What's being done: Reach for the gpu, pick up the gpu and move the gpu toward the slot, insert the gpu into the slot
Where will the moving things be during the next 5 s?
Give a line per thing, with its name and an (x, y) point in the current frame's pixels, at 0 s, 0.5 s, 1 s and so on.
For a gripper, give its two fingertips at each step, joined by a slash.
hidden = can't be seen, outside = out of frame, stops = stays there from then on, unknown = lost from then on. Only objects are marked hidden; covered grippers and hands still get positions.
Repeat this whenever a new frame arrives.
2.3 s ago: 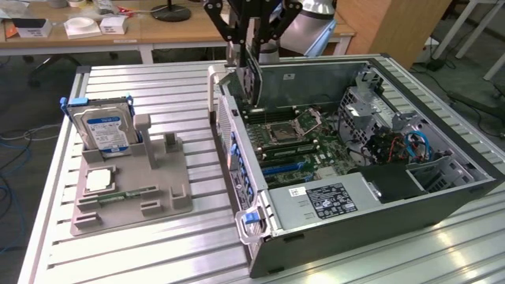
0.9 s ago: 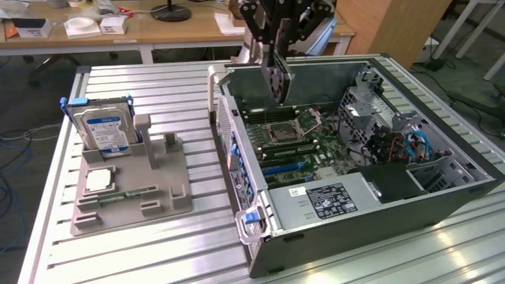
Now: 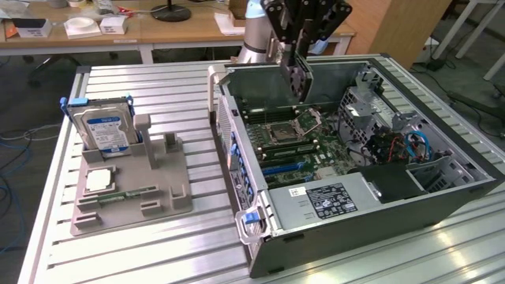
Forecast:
graphics card: (294, 70) (301, 70) (309, 69) (317, 69) (325, 69) (328, 68) stops
gripper: (297, 65)/(288, 65) (305, 64)/(296, 65) (313, 64)/(304, 64) (321, 63)/(313, 64) (329, 63)/(320, 63) (335, 63)/(327, 63) stops

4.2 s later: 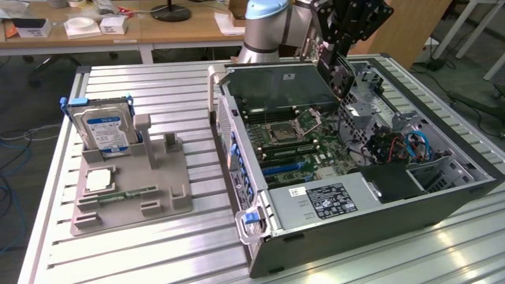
graphics card: (331, 67) (330, 67) (330, 67) (328, 66) (327, 66) (326, 65) (324, 65) stops

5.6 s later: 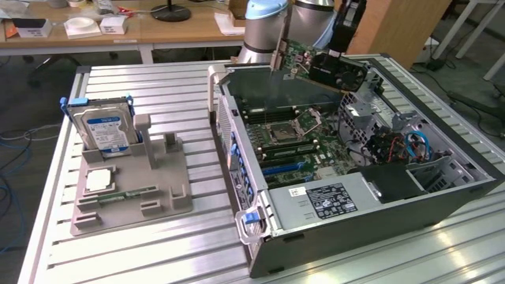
graphics card: (320, 66) (319, 67) (318, 67) (318, 68) (318, 69) (317, 71) (318, 72) (319, 74) (318, 76) (317, 78) (315, 81)
gripper: (329, 64)/(328, 68) (328, 64)/(328, 69) (328, 65)/(328, 70) (327, 65)/(328, 70) (327, 66)/(329, 71) (326, 66)/(329, 72) (326, 67)/(329, 73) (329, 69)/(332, 74) (328, 73)/(331, 78) (325, 71)/(329, 77) (324, 75)/(328, 81)

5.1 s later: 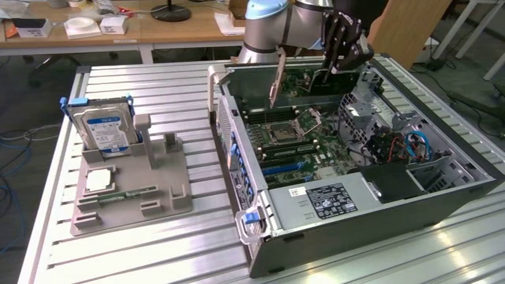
graphics card: (315, 81) (314, 86) (314, 91) (313, 96) (312, 100) (311, 103) (310, 105) (309, 108) (309, 112) (308, 118) (306, 121)
gripper: (324, 76)/(328, 82) (324, 82)/(327, 88) (323, 87)/(327, 93) (323, 93)/(326, 99) (322, 96)/(325, 103) (321, 99)/(324, 105) (320, 101)/(323, 108) (319, 104)/(322, 110) (317, 107)/(321, 113) (319, 112)/(323, 119) (317, 117)/(321, 123)

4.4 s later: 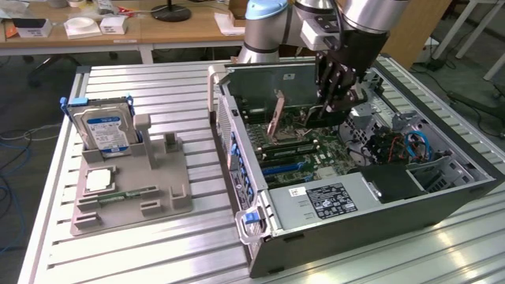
graphics card: (309, 117) (306, 121) (302, 125) (297, 129) (295, 133) (294, 136) (292, 139) (291, 142) (290, 145) (289, 148) (288, 149)
gripper: (318, 111)/(322, 117) (318, 116)/(322, 122) (314, 120)/(318, 126) (307, 124)/(311, 130) (306, 127)/(310, 134) (305, 131)/(308, 137) (301, 134)/(305, 140) (300, 137)/(304, 143) (299, 140)/(302, 146) (298, 142)/(301, 149) (297, 145)/(300, 151)

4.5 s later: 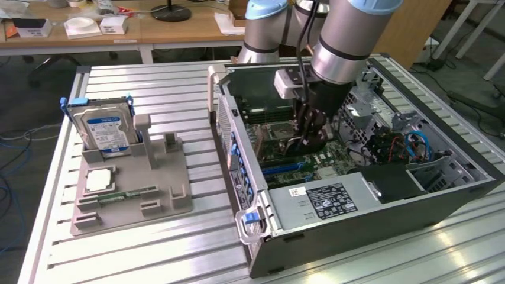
graphics card: (289, 148) (288, 149) (287, 151) (286, 153) (285, 155) stops
gripper: (298, 142)/(301, 149) (297, 145)/(300, 151) (295, 147)/(298, 153) (292, 149)/(295, 155) (289, 151)/(292, 157) stops

